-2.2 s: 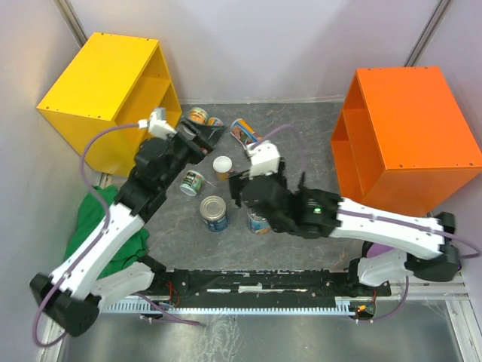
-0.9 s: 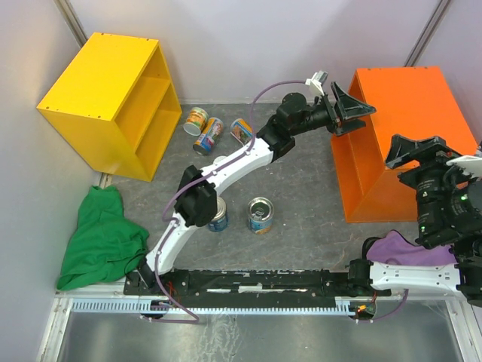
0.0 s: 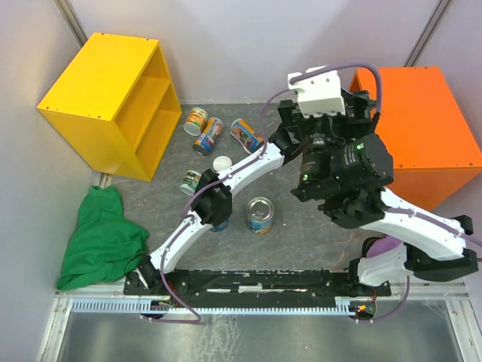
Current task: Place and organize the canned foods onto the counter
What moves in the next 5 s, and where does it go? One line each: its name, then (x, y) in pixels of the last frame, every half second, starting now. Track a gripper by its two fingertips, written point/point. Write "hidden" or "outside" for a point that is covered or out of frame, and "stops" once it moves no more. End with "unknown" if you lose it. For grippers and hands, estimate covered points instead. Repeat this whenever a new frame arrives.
orange shelf cabinet: (404, 143) (404, 143) (404, 143) (404, 143) (404, 143) (404, 143) (400, 143) (392, 143) (360, 143) (339, 143) (337, 143)
robot's left gripper: (374, 116)/(380, 103) (374, 122)/(379, 110) (373, 119)/(376, 108) (369, 117)/(371, 107) (370, 113)/(372, 103) (380, 119)/(383, 115) (381, 117)/(382, 114) (368, 119)/(370, 117) (332, 124)/(335, 121) (306, 126)/(309, 123) (303, 125)/(306, 122)
robot's right gripper: (312, 105)/(357, 100) (308, 92)/(356, 81) (220, 141)/(265, 116) (214, 138)/(248, 112) (251, 122)/(278, 110) (276, 127)/(298, 120) (291, 129)/(312, 124) (314, 125)/(334, 122) (332, 126)/(351, 126) (352, 143)/(373, 147) (349, 159)/(368, 165)

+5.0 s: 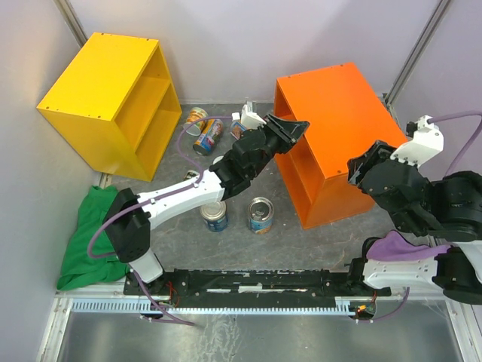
orange shelf cabinet: (337, 143) (339, 141) (339, 141) (337, 140) (332, 140) (327, 135) (323, 127) (322, 121) stops
robot's left gripper: (303, 125)/(306, 122) (303, 120)/(305, 117) (302, 120)/(304, 117) (299, 119)/(302, 116) (295, 118)/(298, 115) (293, 115)/(296, 112) (298, 109)/(300, 106) (303, 111)/(306, 109) (303, 121)/(307, 117) (287, 155)/(302, 148) (252, 152)/(266, 144)
robot's right gripper: (349, 161)/(368, 167) (343, 173)/(359, 178) (334, 171)/(350, 177) (341, 181)/(357, 188) (357, 180)/(371, 187) (366, 169)/(379, 178) (369, 152)/(382, 161) (373, 138)/(386, 147) (371, 138)/(386, 147) (368, 135)/(392, 149) (362, 140)/(388, 153)

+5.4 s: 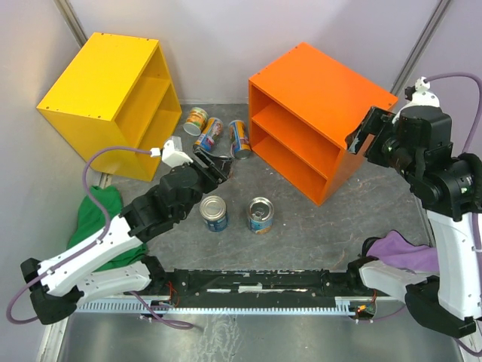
blue soup can with pull tab: (260, 215) (260, 215) (260, 215) (260, 215) (260, 215) (260, 215) (260, 215) (259, 214) (257, 213) (253, 213) (246, 205)
robot's left gripper: (217, 168)/(231, 159) (207, 175)/(222, 165) (196, 182)/(211, 173) (190, 194)/(206, 185) (192, 195)/(207, 186) (191, 196)/(207, 187) stops
robot's right gripper: (348, 138)/(375, 147) (294, 142)/(322, 140) (257, 182)/(285, 173) (256, 210)/(282, 200) (254, 219)/(279, 210) (250, 222)/(274, 213) (251, 224)/(274, 215) (249, 216)/(271, 208) (247, 219)/(268, 209) (249, 226)/(270, 213) (240, 216)/(260, 201)

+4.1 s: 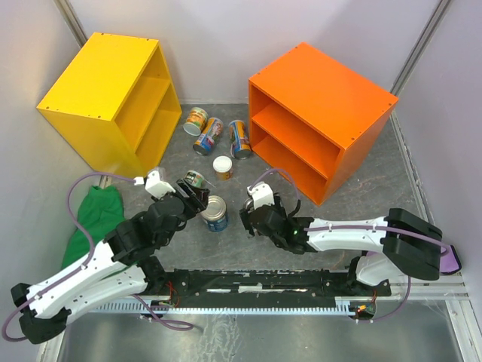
blue soup can with pull tab: (257, 213) (252, 212) (244, 199) (231, 171) (233, 158) (262, 184) (280, 198) (291, 199) (291, 199) (289, 199) (266, 196)
robot's left gripper: (191, 198)/(207, 190) (189, 198)/(205, 190) (189, 198)/(204, 190) (187, 197)/(203, 189) (186, 197)/(201, 189) (184, 197)/(199, 189) (189, 195)/(205, 187) (190, 195)/(205, 188) (189, 196)/(204, 189) (187, 198)/(201, 191) (182, 199)/(197, 192)
robot's right gripper: (247, 221)/(268, 210) (249, 225)/(269, 212) (238, 213)/(259, 198) (229, 190)/(252, 173) (222, 149)/(248, 134) (251, 112)/(253, 111) (248, 170)/(272, 164) (276, 192)/(302, 188) (283, 197)/(308, 195) (281, 200)/(304, 196) (259, 197)/(279, 191)

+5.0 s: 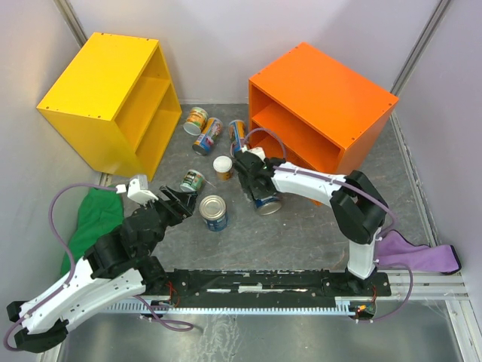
blue soup can with pull tab: (264, 195) (241, 201) (241, 197) (235, 162) (236, 130) (265, 106) (308, 81) (331, 77) (330, 83) (328, 85) (321, 80)
robot's left gripper: (182, 199)/(197, 192) (180, 200)/(195, 192) (180, 200)/(195, 192) (181, 199)/(197, 192) (183, 195)/(201, 188) (187, 188)/(206, 182) (193, 184)/(213, 179) (197, 181)/(217, 177) stops
robot's right gripper: (255, 198)/(275, 191) (233, 203)/(252, 192) (232, 198)/(252, 187) (226, 165)/(249, 152) (229, 143)/(254, 128) (245, 122)/(274, 107) (290, 89)/(326, 78) (314, 85)/(348, 80) (315, 91)/(346, 89) (311, 90)/(341, 90) (309, 91)/(338, 92)

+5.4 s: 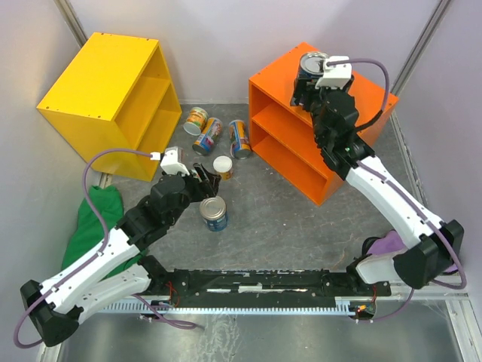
blue soup can with pull tab: (312, 74) (307, 58) (308, 44) stops
robot's left gripper: (198, 179)/(218, 175) (193, 175)/(213, 170) (191, 176)/(210, 171) (190, 176)/(209, 171) (189, 176)/(208, 171) (189, 184)/(208, 177) (186, 197)/(204, 187) (175, 215)/(191, 200) (166, 226)/(179, 209) (161, 228)/(174, 210) (160, 227)/(173, 209)
robot's right gripper: (298, 81)/(327, 81) (295, 59)/(322, 59) (297, 46)/(323, 47) (296, 46)/(323, 47) (295, 63)/(323, 64) (293, 75)/(324, 75) (249, 128)/(281, 118) (213, 203)/(238, 188) (202, 223)/(226, 208) (204, 216)/(228, 203) (206, 219)/(229, 206)

